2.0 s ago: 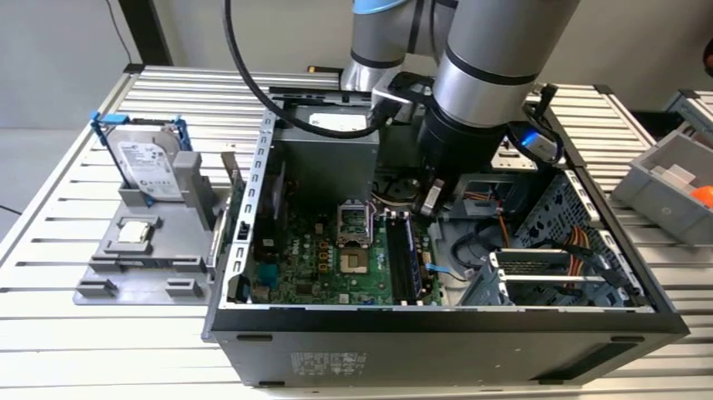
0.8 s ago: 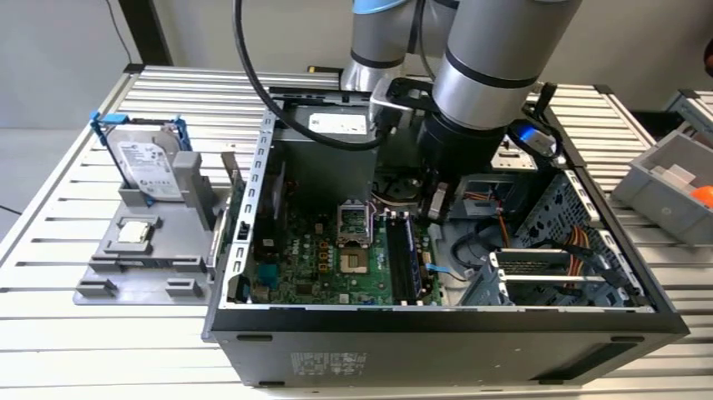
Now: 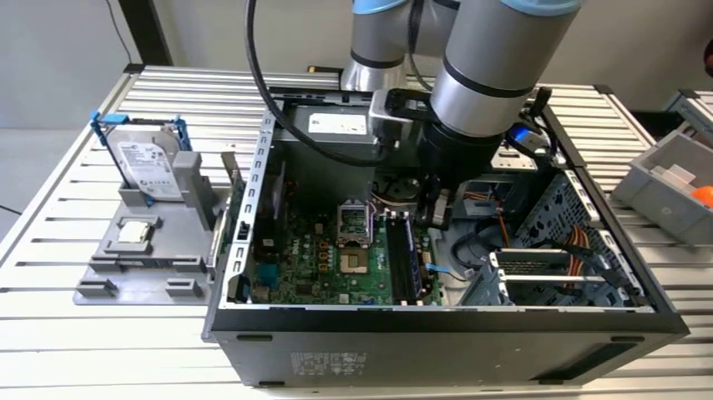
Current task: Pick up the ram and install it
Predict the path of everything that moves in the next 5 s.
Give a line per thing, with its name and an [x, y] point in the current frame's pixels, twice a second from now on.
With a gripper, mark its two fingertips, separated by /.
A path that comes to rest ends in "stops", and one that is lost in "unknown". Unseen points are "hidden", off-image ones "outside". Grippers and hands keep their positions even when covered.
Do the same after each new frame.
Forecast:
gripper: [420, 224]/[420, 224] [418, 227]/[418, 227] [419, 229]/[419, 229] [419, 231]/[419, 231] [419, 235]/[419, 235] [422, 237]/[422, 237] [422, 241]/[422, 241] [423, 250]/[423, 250] [421, 251]/[421, 251] [409, 251]/[409, 251] [407, 244]/[407, 244]

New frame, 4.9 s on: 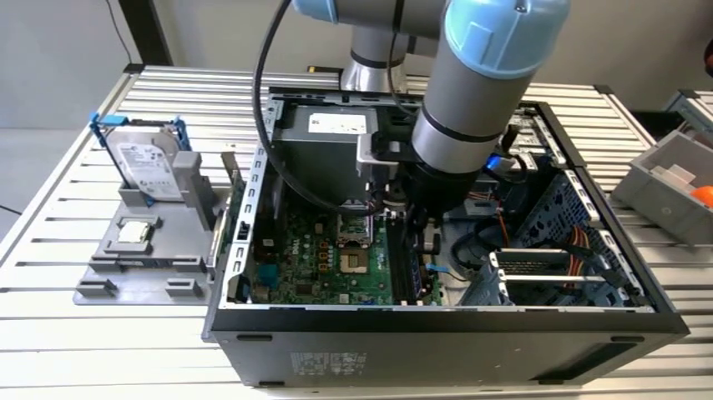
gripper: [408, 245]/[408, 245] [410, 243]/[410, 243] [412, 242]/[412, 242] [415, 243]/[415, 243] [415, 247]/[415, 247] [415, 246]/[415, 246] [419, 238]/[419, 238] [423, 228]/[423, 228] [427, 217]/[427, 217] [430, 207]/[430, 207] [432, 204]/[432, 204]

